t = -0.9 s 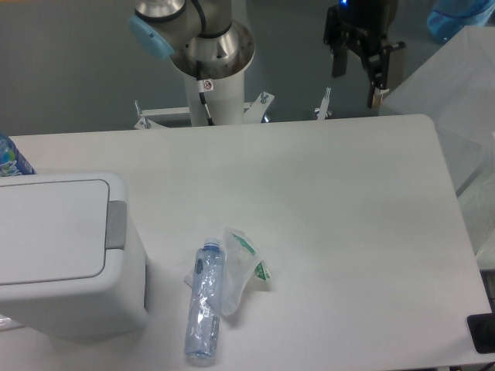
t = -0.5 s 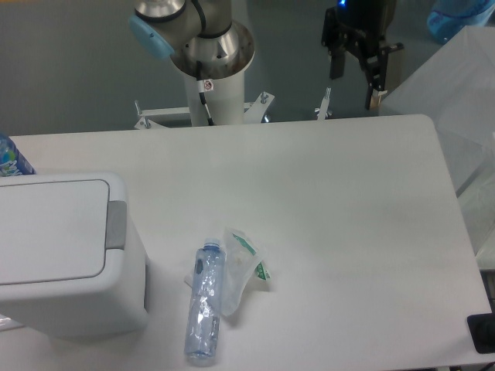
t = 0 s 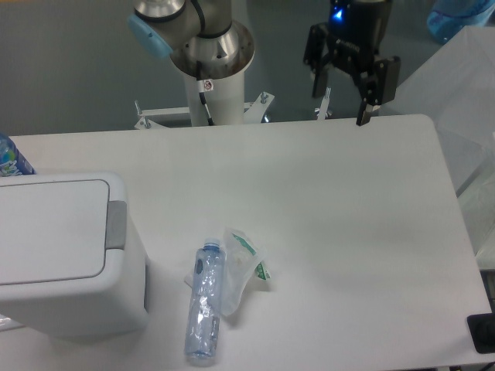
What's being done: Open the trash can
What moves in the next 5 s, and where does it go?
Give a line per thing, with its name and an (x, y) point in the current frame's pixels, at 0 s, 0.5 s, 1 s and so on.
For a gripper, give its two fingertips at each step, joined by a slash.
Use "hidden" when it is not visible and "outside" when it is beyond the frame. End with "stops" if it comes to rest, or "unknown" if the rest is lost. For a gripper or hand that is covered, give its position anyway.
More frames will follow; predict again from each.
gripper: (365, 119)/(326, 93) (334, 169)/(277, 152) (261, 223)/(200, 217) (216, 238)/(154, 233) (187, 237)/(125, 229) (186, 237)/(124, 230) (185, 239)/(124, 231) (182, 239)/(121, 231) (180, 240)/(119, 232) (180, 242)/(121, 234) (181, 244)/(121, 236)

